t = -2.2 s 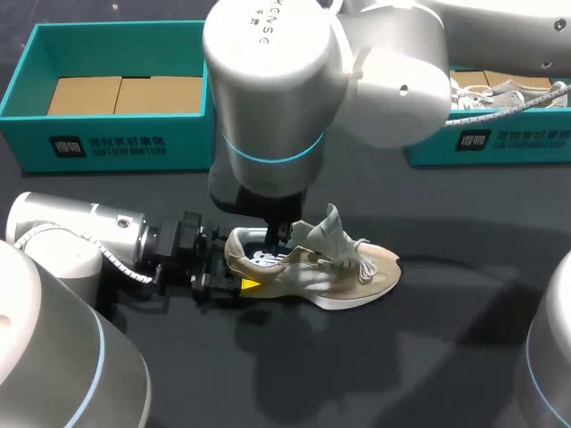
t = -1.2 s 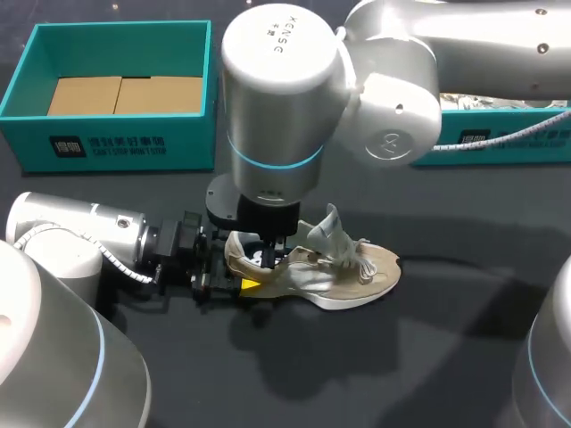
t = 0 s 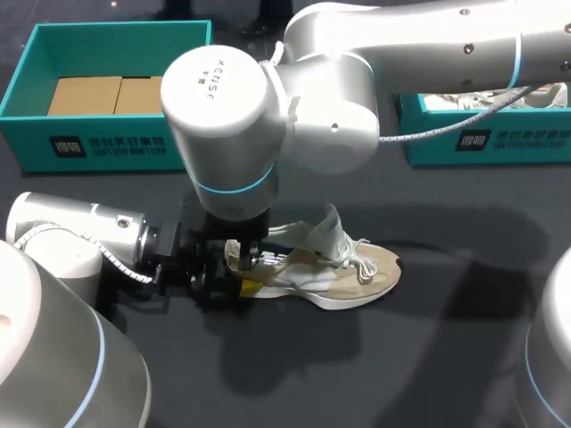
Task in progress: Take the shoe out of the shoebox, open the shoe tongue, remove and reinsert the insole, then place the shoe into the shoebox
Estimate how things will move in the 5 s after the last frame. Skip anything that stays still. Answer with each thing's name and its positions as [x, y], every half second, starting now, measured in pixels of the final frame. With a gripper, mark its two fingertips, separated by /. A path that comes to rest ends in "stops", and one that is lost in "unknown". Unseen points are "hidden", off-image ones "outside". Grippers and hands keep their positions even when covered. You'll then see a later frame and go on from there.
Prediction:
robot's right gripper: [254, 253]/[254, 252] [266, 253]/[266, 253] [275, 256]/[275, 256] [290, 252]/[290, 249] [298, 263]/[300, 246] [298, 276]/[301, 257] [296, 284]/[297, 268] [294, 282]/[295, 278] [295, 277]/[295, 275] [292, 264]/[292, 262] [301, 258]/[301, 256]

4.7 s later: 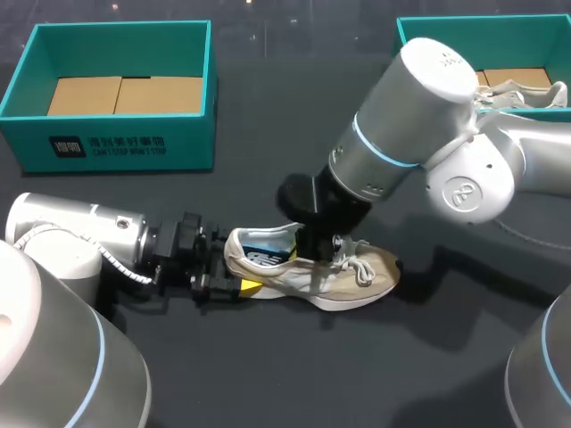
black insole with white logo: [310, 269] [309, 266] [308, 262] [302, 258] [286, 255] [276, 253] [272, 249] stops
robot's right gripper: [293, 262]/[293, 260] [303, 255]/[303, 254] [298, 248]/[297, 246] [304, 247]/[303, 245] [279, 245]/[278, 244] [264, 243]/[263, 242] [260, 244]/[257, 236] [264, 246]/[261, 233] [257, 250]/[254, 237] [256, 258]/[253, 245] [249, 253]/[249, 252]

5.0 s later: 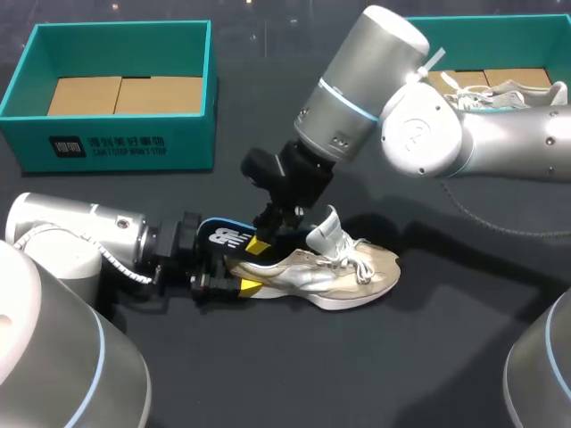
black insole with white logo: [271, 248] [260, 237] [253, 232] [250, 193] [261, 152] [286, 139] [311, 150] [327, 166] [345, 187] [374, 210] [394, 221]
robot's right gripper: [249, 253]/[249, 252] [236, 241]/[236, 239] [228, 232]/[227, 230] [224, 175]/[223, 173] [226, 145]/[226, 143] [271, 126]/[271, 124] [283, 121]/[283, 119] [315, 149]/[315, 147] [331, 165]/[331, 164] [368, 186]/[368, 184] [387, 195]/[386, 193]

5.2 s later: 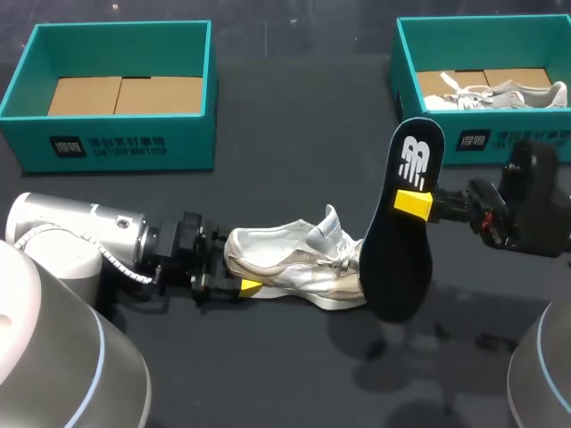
black insole with white logo: [401, 224] [415, 235] [422, 250] [426, 258] [427, 259] stops
robot's left gripper: [264, 250]/[262, 285] [264, 250]/[262, 285] [264, 250]/[262, 285] [264, 250]/[262, 285] [263, 251]/[259, 287] [252, 249]/[248, 287] [225, 249]/[219, 287] [219, 242]/[211, 282] [215, 226]/[199, 262] [219, 215]/[208, 253] [218, 211]/[207, 253]
robot's right gripper: [395, 198]/[395, 196] [409, 209]/[408, 207] [416, 228]/[415, 226] [421, 236]/[420, 234] stops

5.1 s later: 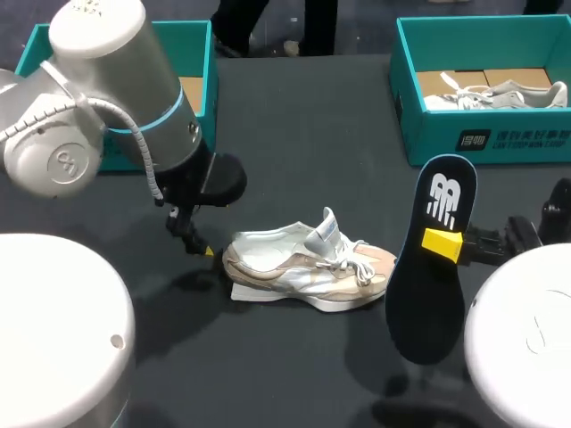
beige and white sneaker: [310, 267] [310, 267] [310, 267] [310, 267] [310, 267] [310, 268] [310, 268] [310, 268] [309, 264] [307, 255] [300, 251]
robot's left gripper: [220, 210]/[208, 253] [234, 199]/[221, 243] [277, 191]/[264, 234] [293, 204]/[282, 247] [298, 214]/[291, 256] [297, 213]/[293, 247] [292, 217]/[289, 244] [296, 230]/[294, 249] [296, 243]/[296, 244] [303, 228]/[302, 230] [300, 220]/[299, 221]

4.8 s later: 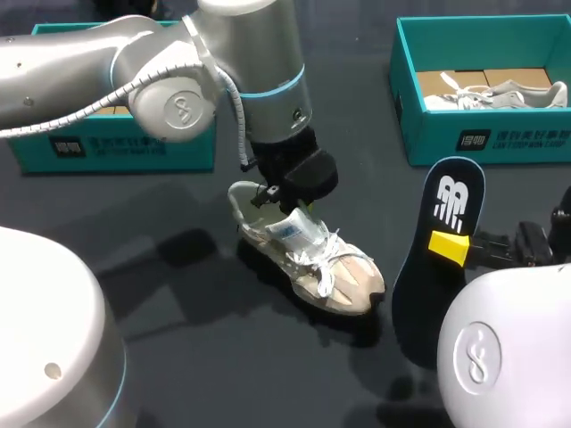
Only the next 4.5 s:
beige and white sneaker: [306, 251] [291, 251] [289, 257] [295, 268] [298, 277] [302, 282] [307, 284] stops
robot's left gripper: [302, 220]/[300, 222] [298, 218]/[297, 219] [298, 226]/[296, 226] [305, 240]/[303, 240] [308, 251]/[306, 251] [314, 256]/[312, 256] [322, 259]/[318, 259] [343, 243]/[316, 244] [360, 187]/[311, 201] [347, 167]/[301, 190]

